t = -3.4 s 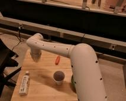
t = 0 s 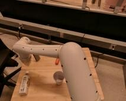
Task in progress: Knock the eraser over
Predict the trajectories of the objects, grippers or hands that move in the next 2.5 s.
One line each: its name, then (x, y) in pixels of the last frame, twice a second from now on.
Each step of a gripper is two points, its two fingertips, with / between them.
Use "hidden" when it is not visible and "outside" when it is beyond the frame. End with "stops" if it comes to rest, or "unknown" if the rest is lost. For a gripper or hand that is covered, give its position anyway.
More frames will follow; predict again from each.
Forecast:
robot's right gripper: (30, 67)/(24, 65) (29, 65)/(25, 63) (28, 62)/(27, 62) (31, 60)/(30, 60) (33, 57)/(32, 57) (35, 54)/(35, 54)

